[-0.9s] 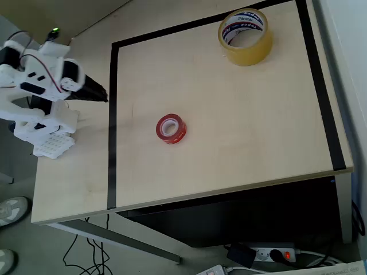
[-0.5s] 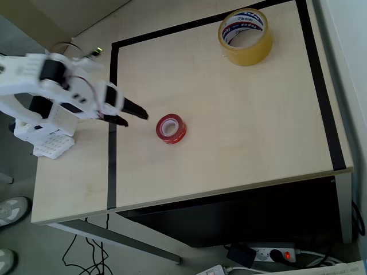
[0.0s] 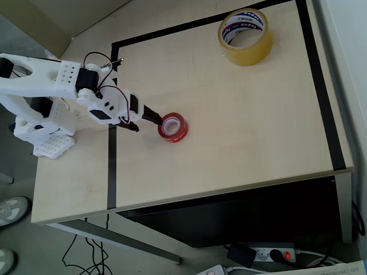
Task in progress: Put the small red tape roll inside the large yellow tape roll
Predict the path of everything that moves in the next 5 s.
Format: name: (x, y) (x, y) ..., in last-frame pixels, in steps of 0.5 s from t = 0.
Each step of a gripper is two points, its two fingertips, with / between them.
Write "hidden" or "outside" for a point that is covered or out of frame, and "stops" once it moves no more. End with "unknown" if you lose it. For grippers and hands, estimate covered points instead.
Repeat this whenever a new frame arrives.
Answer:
small red tape roll: (173, 128) (173, 127) (169, 127) (157, 112) (178, 30) (224, 36) (225, 35) (225, 35) hidden hidden (224, 1)
gripper: (140, 130)/(160, 126) (138, 125)/(158, 120) (149, 134)/(169, 130) (148, 120)/(152, 119) (180, 45)/(182, 40) (222, 51)/(225, 46) (226, 44)/(229, 40) (226, 43)/(228, 39) (197, 11)/(198, 6) outside (224, 5)/outside

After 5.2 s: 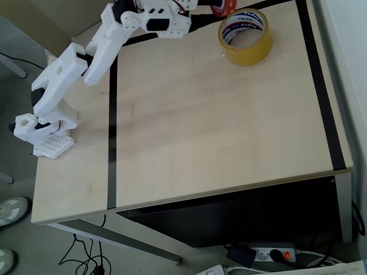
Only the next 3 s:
small red tape roll: (224, 1) (244, 24) (241, 34) stops
gripper: (227, 11)/(228, 6) (232, 23)/(236, 10) (231, 27)/(237, 11) (187, 45)/(187, 45) (138, 71)/(138, 71) (126, 104)/(126, 103) (125, 110)/(125, 110)

